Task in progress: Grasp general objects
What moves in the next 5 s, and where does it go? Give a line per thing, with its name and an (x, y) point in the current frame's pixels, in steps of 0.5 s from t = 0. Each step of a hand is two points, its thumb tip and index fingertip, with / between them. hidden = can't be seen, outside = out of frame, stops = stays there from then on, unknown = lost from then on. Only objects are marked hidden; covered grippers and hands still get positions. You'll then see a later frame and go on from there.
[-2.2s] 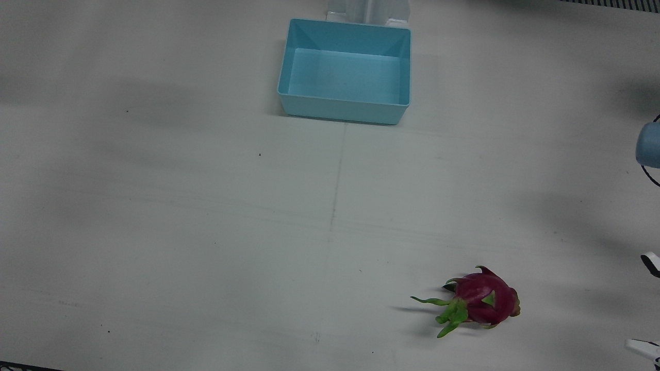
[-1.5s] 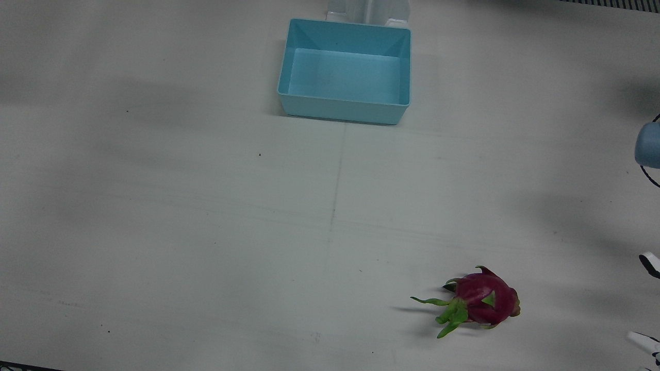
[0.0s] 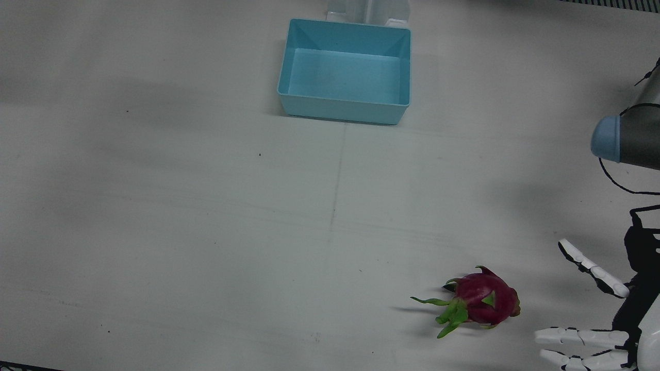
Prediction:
white five-fingered robot hand: (561, 242)/(536, 335) (504, 227)/(474, 329) (468, 219)/(436, 329) (464, 224)/(433, 337) (463, 230)/(433, 346) (473, 239)/(449, 360) (473, 243)/(449, 358) (473, 246)/(449, 356) (473, 249)/(450, 355) (468, 252)/(454, 345) (463, 256)/(459, 335)

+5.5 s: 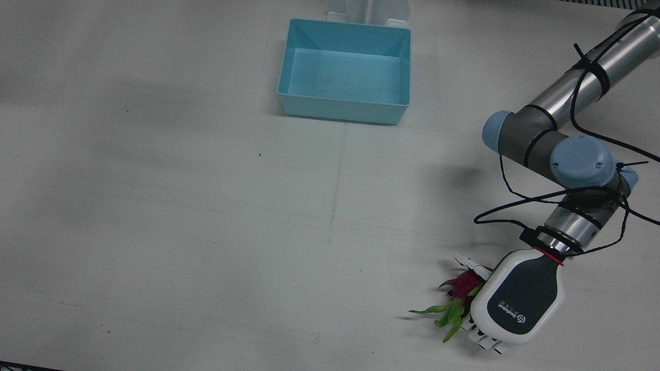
red dragon fruit with green leaves: (473, 298) (460, 268) (447, 239) (421, 180) (393, 115) (364, 49) (342, 24) (322, 11) (315, 46) (328, 62) (355, 66)
white five-fingered robot hand: (458, 259)/(463, 326) (447, 235)/(448, 299) (435, 211)/(432, 273) (417, 156)/(403, 210) (397, 93)/(371, 137) (377, 30)/(338, 65) (355, 13)/(315, 35) (333, 0)/(291, 10) (320, 0)/(268, 11) (318, 3)/(259, 21) (324, 9)/(259, 36)

